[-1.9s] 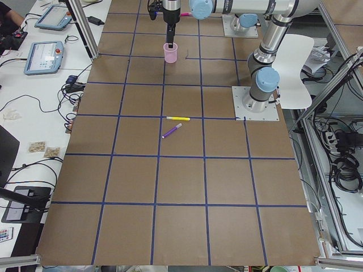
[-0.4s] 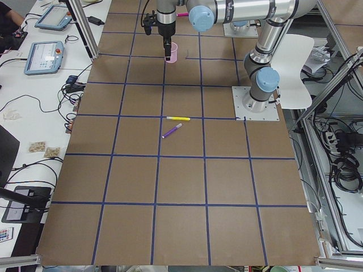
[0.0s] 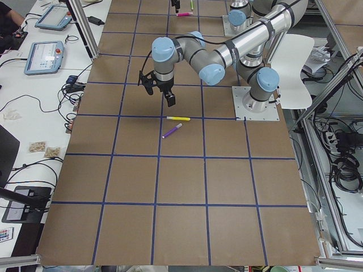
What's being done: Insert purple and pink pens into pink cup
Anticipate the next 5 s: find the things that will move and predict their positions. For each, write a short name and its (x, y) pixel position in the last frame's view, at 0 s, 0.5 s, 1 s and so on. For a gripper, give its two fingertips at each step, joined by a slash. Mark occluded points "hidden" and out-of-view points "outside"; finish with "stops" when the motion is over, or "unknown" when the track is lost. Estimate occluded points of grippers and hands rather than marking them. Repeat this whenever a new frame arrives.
purple pen: (172, 131) (172, 131) (172, 131) (172, 131) (172, 131) (172, 130) (170, 129) (166, 119) (162, 103) (158, 87) (155, 81)
pink pen: (184, 14) (184, 14) (184, 14) (184, 14) (183, 12) (176, 11) (167, 16) hidden hidden hidden hidden
left gripper: (170, 107)/(174, 104) (168, 126)/(173, 123) (168, 138)/(173, 135) (167, 140)/(171, 136) (166, 139)/(170, 136) (165, 138)/(168, 135) (164, 136)/(165, 134) (159, 125)/(161, 122) (154, 108)/(155, 106) (148, 92)/(150, 89) (145, 85)/(147, 82)
right gripper: (177, 13)/(178, 10) (178, 16)/(179, 12) (179, 17)/(180, 14) (179, 16)/(180, 14) (178, 14)/(178, 11) (171, 12)/(172, 10) (162, 16)/(163, 13) (161, 18)/(163, 16) (163, 19)/(165, 17) (166, 20)/(168, 18) (168, 21)/(170, 20)

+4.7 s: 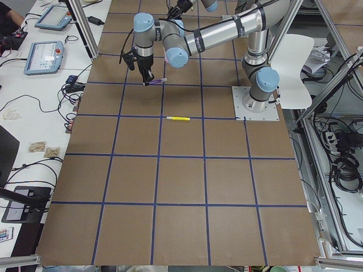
purple pen: (156, 82) (155, 81) (154, 81) (152, 78) (151, 68) (149, 58) (155, 51) (161, 44) (164, 43) (166, 45) (168, 47)
left gripper: (146, 86)/(148, 83) (145, 85)/(147, 82) (143, 84)/(146, 82) (142, 81)/(144, 78) (142, 71)/(143, 68) (141, 60)/(142, 58) (148, 53)/(150, 50) (156, 45)/(159, 43) (160, 44)/(162, 42) (162, 45)/(164, 43) (163, 46)/(166, 45)
right gripper: (167, 20)/(169, 19) (169, 21)/(171, 20) (171, 23)/(173, 22) (170, 24)/(175, 24) outside outside outside outside outside outside outside

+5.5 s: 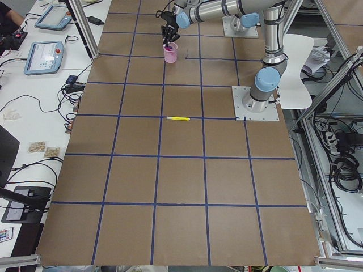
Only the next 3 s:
left gripper: (165, 46)/(168, 45) (163, 40)/(170, 44) (161, 36)/(171, 42) (161, 44)/(167, 46) (161, 52)/(164, 50) (166, 56)/(166, 51) (172, 55)/(172, 50)

